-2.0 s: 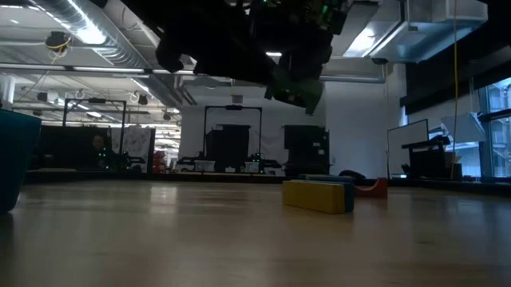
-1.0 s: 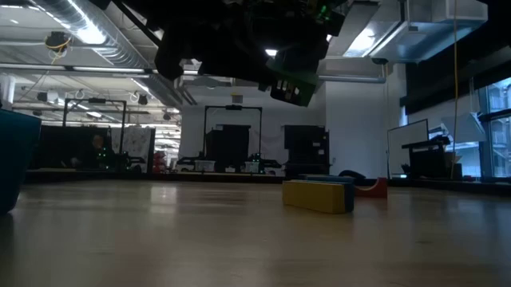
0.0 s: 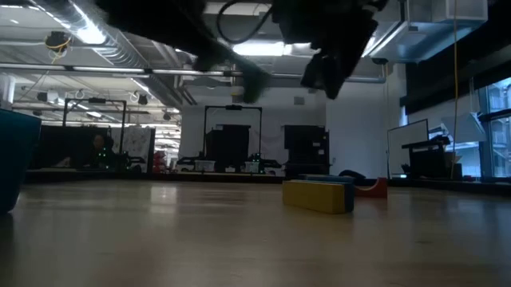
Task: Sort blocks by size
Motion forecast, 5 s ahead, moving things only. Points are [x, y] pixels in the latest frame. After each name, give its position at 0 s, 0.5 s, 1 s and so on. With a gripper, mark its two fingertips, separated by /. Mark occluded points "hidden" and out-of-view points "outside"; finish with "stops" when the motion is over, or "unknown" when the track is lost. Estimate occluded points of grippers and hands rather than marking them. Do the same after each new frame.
blue rectangular block: [329, 186] [329, 186] [329, 186] [329, 186] [329, 186] [329, 186] [322, 179] [286, 141] [250, 100] hidden hidden
robot's left gripper: [226, 56]/[216, 53] outside outside outside outside outside outside [151, 54]/[142, 34] outside outside outside
robot's right gripper: [347, 72]/[334, 93] [414, 53]/[387, 78] [409, 103]/[387, 124] [348, 125]/[340, 129] [334, 165]/[331, 160] [340, 198]/[338, 189] [341, 199]/[339, 193] [300, 144]/[297, 151] [249, 92]/[250, 105] [230, 74]/[232, 89] outside/[247, 8]

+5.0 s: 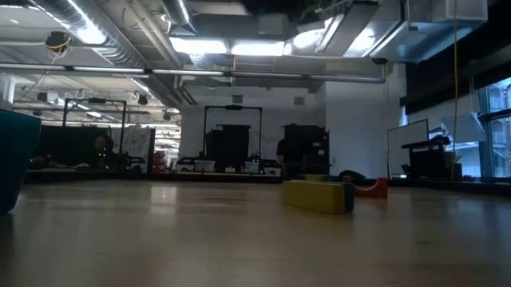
blue rectangular block: hidden hidden [291, 10] [290, 13] [288, 15] [279, 13] [267, 13] [259, 8] hidden hidden hidden
robot's left gripper: outside [197, 14]/[202, 2] [232, 24]/[240, 7] [271, 35]/[279, 17] [278, 23]/[285, 3] [290, 22]/[297, 3] [301, 9]/outside [299, 0]/outside outside outside outside
robot's right gripper: outside/[247, 8] [328, 10]/[324, 21] outside/[302, 14] [292, 8]/[285, 24] [292, 19]/[285, 34] [289, 9]/[283, 24] [288, 9]/[282, 23] [298, 1]/[284, 27] outside/[296, 18] [322, 27]/[297, 58] [317, 30]/[296, 61]

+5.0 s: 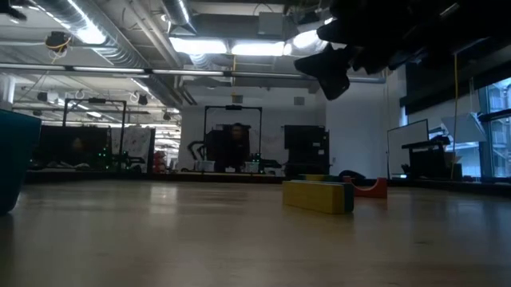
red arch block: [366, 188] [366, 188] [366, 188] [366, 188] [366, 188] [366, 188] [364, 188] [312, 110] hidden hidden hidden
robot's left gripper: outside outside [4, 33]/outside [84, 54]/[91, 19] [88, 55]/[94, 21] [88, 55]/[94, 21] [92, 55]/[99, 22] [107, 58]/[114, 29] [131, 63]/[136, 42] stops
robot's right gripper: [317, 30]/[296, 61] [326, 58]/[308, 85] [353, 147]/[350, 147] [351, 168]/[350, 162] [350, 174]/[350, 171] [346, 192]/[347, 186] [346, 193]/[347, 189] [295, 109]/[295, 119] outside outside outside

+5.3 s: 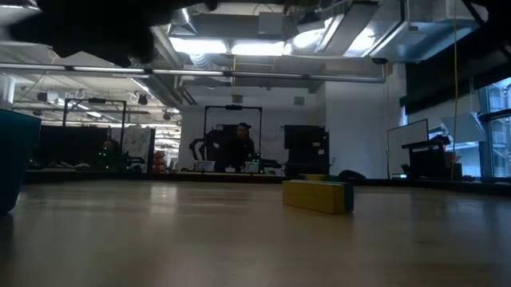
blue arch block: [321, 186] [321, 186] [321, 186] [321, 186] [321, 186] [321, 186] [307, 175] [237, 115] [164, 49] hidden hidden
robot's left gripper: [132, 63]/[137, 42] [150, 59]/[155, 37] [216, 84]/[223, 70] [240, 120]/[249, 110] [242, 119]/[251, 107] [241, 120]/[251, 108] [241, 120]/[250, 108] [195, 86]/[199, 71] [171, 48]/[172, 26] stops
robot's right gripper: outside outside/[207, 9] [317, 67]/[304, 79] [345, 162]/[338, 152] [329, 171]/[332, 168] [329, 194]/[331, 187] [330, 194]/[331, 192] [256, 115]/[258, 129] outside/[94, 8] outside outside

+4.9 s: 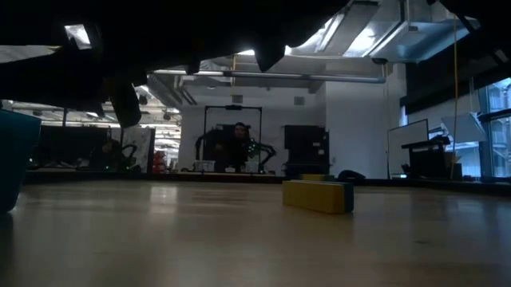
robot's left gripper: [171, 49]/[172, 27] [174, 52]/[176, 29] [218, 81]/[220, 63] [278, 98]/[278, 79] [324, 145]/[323, 146] [312, 183]/[305, 197] [311, 184]/[303, 198] [316, 176]/[308, 190] [317, 174]/[311, 188] [306, 190]/[296, 206] [303, 195]/[296, 206]
robot's right gripper: outside [93, 61]/[113, 87] [290, 97]/[273, 109] [371, 121]/[357, 122] [377, 108]/[364, 112] [373, 106]/[361, 110] stops

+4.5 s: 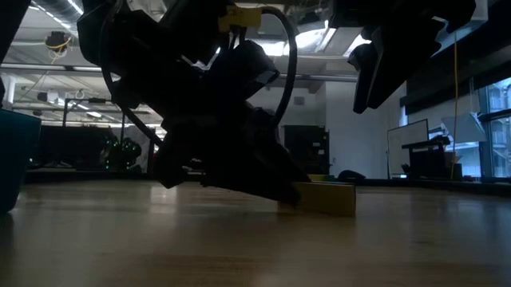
long yellow block: [317, 199] [320, 194] [324, 190] [358, 135] [401, 68] [435, 13] [435, 8] hidden hidden hidden hidden
robot's left gripper: [306, 190]/[296, 206] [303, 195]/[296, 206] [302, 196]/[301, 199] [354, 127]/[355, 125] [396, 63]/[398, 59] [418, 21]/[421, 14] [419, 20]/[424, 9] [415, 28]/[425, 8] [403, 61]/[410, 48] [357, 133]/[361, 133] [322, 170]/[322, 174]
robot's right gripper: [372, 106]/[360, 110] [372, 106]/[360, 110] [390, 69]/[373, 82] [481, 12]/[435, 45] outside/[441, 26] outside/[445, 26] outside/[464, 1] outside outside outside outside

